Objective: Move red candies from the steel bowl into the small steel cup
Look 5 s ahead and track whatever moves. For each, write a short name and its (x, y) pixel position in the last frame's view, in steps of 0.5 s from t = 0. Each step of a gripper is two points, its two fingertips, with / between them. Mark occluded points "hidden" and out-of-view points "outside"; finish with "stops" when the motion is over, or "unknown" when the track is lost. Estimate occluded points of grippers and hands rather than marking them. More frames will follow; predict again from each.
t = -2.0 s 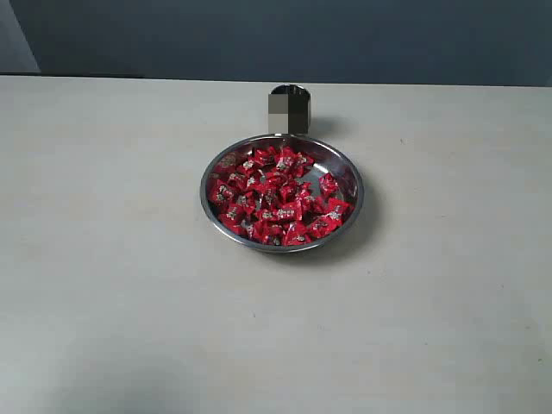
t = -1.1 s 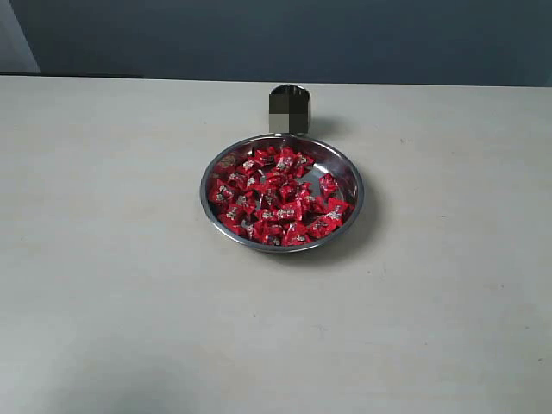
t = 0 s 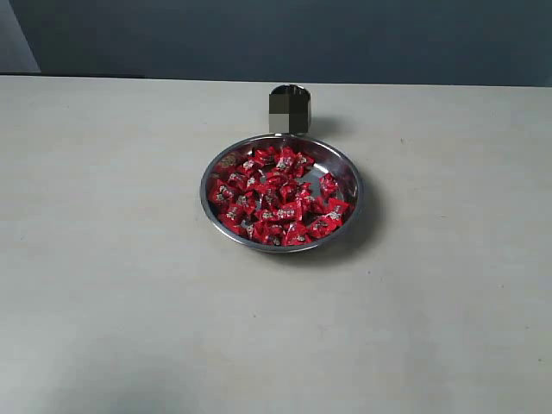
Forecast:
red wrapped candy: (268, 187) (268, 187) (268, 187) (265, 188) (258, 184) (260, 142) (278, 59) (295, 74) hidden hidden hidden
robot's right gripper: outside (280, 162)/(305, 154) (237, 196)/(263, 184) (249, 202)/(273, 188) (259, 205)/(267, 201) (249, 143)/(250, 143) (274, 60)/(274, 60) (291, 71)/(295, 70) (284, 76)/(300, 72) (283, 138)/(298, 134) (267, 165)/(287, 159)

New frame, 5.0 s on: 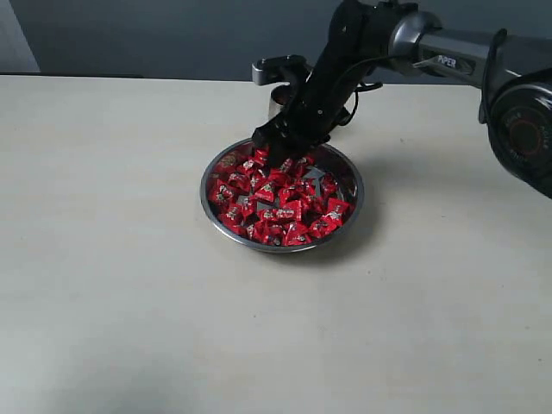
red wrapped candy: (285, 163) (285, 167) (283, 170) (281, 173) (279, 175) (276, 145) (274, 86) (288, 65) (293, 92) hidden hidden
red wrapped candy: (288, 194) (288, 194) (289, 194) (290, 195) (291, 195) (296, 174) (295, 183) stops
robot's right gripper: (267, 165)/(287, 159) (267, 170)/(288, 163) (278, 170)/(281, 168) (274, 167)/(292, 160) (277, 187)/(295, 179) (279, 137)/(279, 136) (268, 86)/(268, 86) (281, 67)/(281, 66) (292, 82)/(298, 80) (287, 89)/(309, 83) (280, 160)/(301, 153)

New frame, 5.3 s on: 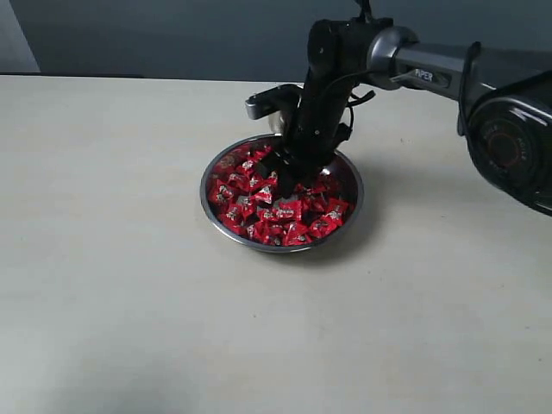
red wrapped candy: (296, 185) hidden hidden hidden (292, 94) hidden hidden hidden hidden hidden hidden
red wrapped candy: (266, 194) (266, 194) (266, 194) (266, 194) (266, 194) (266, 195) (266, 196) (266, 197) (269, 160) (274, 98) (282, 85)
robot's right gripper: (277, 196)/(299, 186) (287, 186)/(287, 186) (273, 117)/(273, 117) (291, 74)/(291, 74) (286, 86)/(299, 81) (271, 92)/(289, 88) (251, 179)/(267, 173) (253, 200)/(269, 194) (258, 191)/(259, 190) (266, 102)/(266, 102) (293, 82)/(293, 82)

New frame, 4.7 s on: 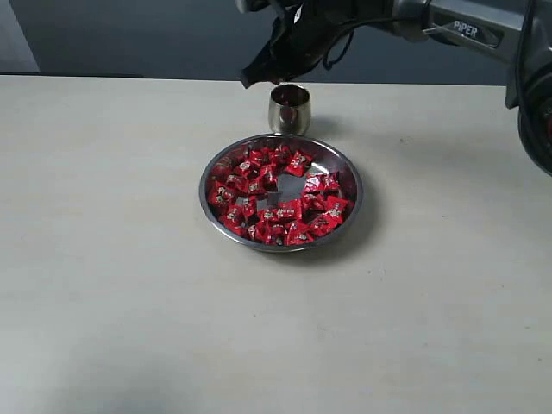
red wrapped candy: (276, 78) (285, 88) hidden hidden hidden hidden hidden hidden hidden hidden hidden
robot's right gripper: (269, 76)/(269, 76) (294, 81)/(294, 80) (279, 92)/(295, 87) (271, 181)/(287, 175) (254, 196)/(269, 188) (249, 174)/(264, 164) (244, 182)/(268, 167) (250, 178)/(271, 167) (262, 176)/(262, 175) (257, 139)/(257, 139) (260, 181)/(282, 169)

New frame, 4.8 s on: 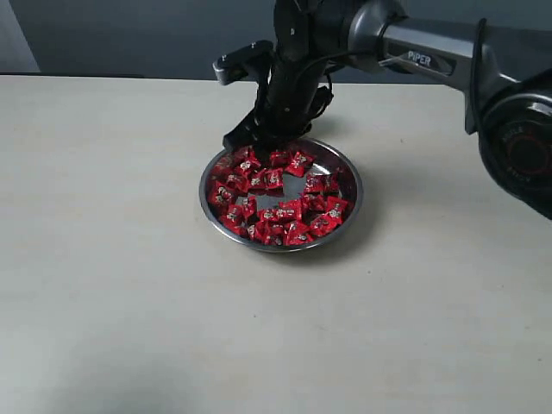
red wrapped candy: (273, 179) (273, 181) (275, 131) (286, 95) (291, 96) hidden hidden hidden hidden hidden hidden
red wrapped candy: (289, 211) (289, 211) (289, 211) (289, 211) (289, 211) (289, 211) (289, 211) (289, 211) (292, 210) (297, 209) (300, 194)
robot's right gripper: (254, 163)/(274, 153) (264, 191)/(284, 180) (270, 137)/(271, 136) (293, 85)/(294, 84) (289, 89)/(303, 83) (286, 108)/(304, 103) (272, 159)/(288, 155) (265, 193)/(279, 187) (264, 208)/(285, 193) (275, 227)/(295, 211) (284, 218)/(292, 211)

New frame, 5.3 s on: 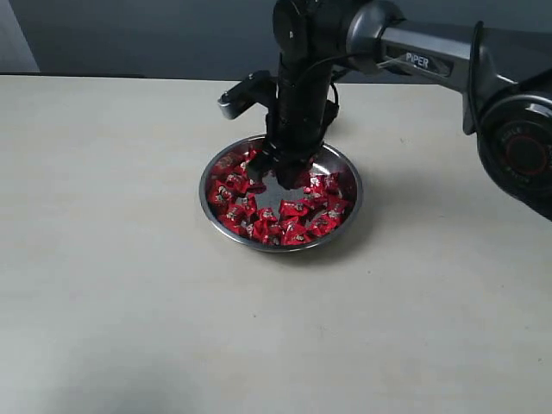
red wrapped candy: (300, 179) (296, 105) (300, 82) (288, 95) (289, 99) hidden hidden (294, 99) stops
red wrapped candy: (248, 206) (248, 206) (248, 206) (248, 206) (248, 206) (247, 207) (249, 183) (254, 119) (272, 99) (286, 90) (290, 95)
robot's right gripper: (279, 191)/(288, 183) (269, 101)/(279, 92) (285, 68)/(297, 65) (278, 70)/(303, 64) (263, 152)/(283, 145) (229, 212)/(252, 200) (238, 204)/(238, 204) (247, 112)/(248, 112) (279, 70)/(279, 70) (275, 72)/(285, 70) (269, 101)/(289, 98)

